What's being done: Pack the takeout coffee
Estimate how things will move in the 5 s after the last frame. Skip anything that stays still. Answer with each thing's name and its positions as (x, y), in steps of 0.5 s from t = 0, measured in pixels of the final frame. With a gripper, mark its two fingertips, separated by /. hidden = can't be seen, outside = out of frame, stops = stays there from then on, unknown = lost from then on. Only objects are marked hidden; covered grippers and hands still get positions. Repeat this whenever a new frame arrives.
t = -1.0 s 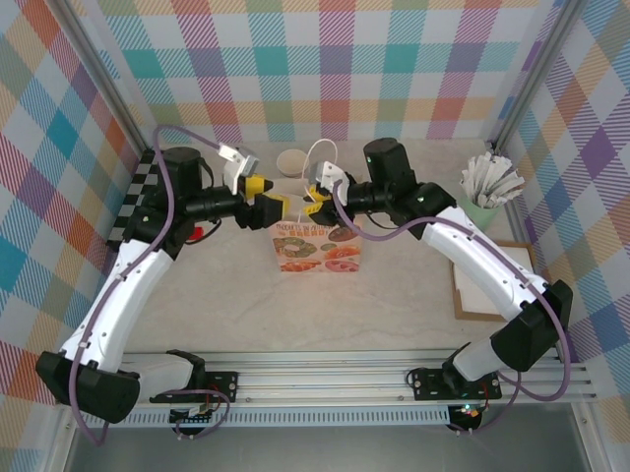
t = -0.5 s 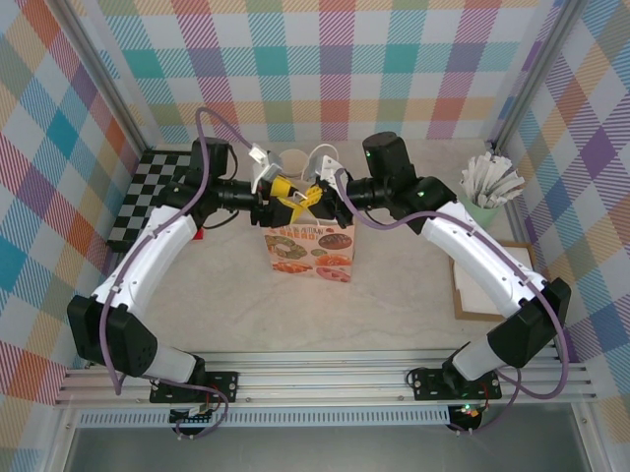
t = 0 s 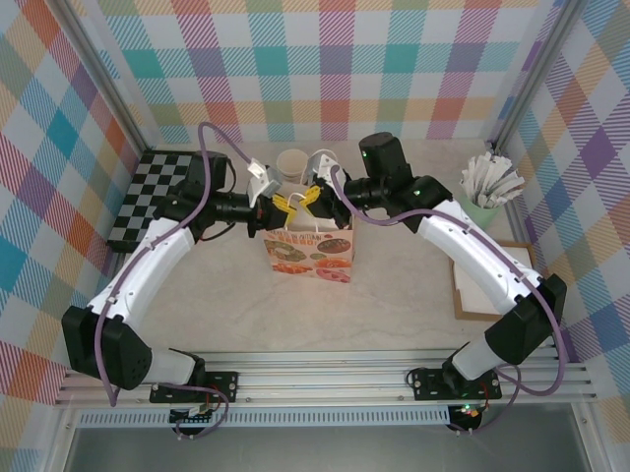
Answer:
printed paper takeout bag: (311, 231) (311, 229) (311, 229) (314, 228) (322, 234) (327, 246) (321, 249) stops
cardboard tray with white napkins: (496, 280) (496, 280) (496, 280) (496, 280) (496, 280) (496, 280) (496, 280) (496, 280) (492, 278) (485, 273) (482, 271)
robot's left gripper: (295, 211)/(296, 214) (293, 203)/(293, 203) (293, 201)/(293, 201) (290, 195)/(290, 195) (311, 195)/(311, 195) (318, 212)/(319, 213) (267, 189)/(297, 218) (155, 202)/(194, 191) (179, 234)/(212, 224) (194, 242)/(225, 235) (197, 235)/(229, 231)
robot's right gripper: (301, 205)/(301, 203) (317, 202)/(318, 202) (315, 206)/(319, 203) (349, 184)/(374, 172) (362, 182)/(399, 180) (366, 189)/(404, 189) (381, 186)/(419, 188) (405, 230)/(440, 226) (420, 249)/(452, 251) (412, 228)/(442, 228) (407, 232)/(438, 228)

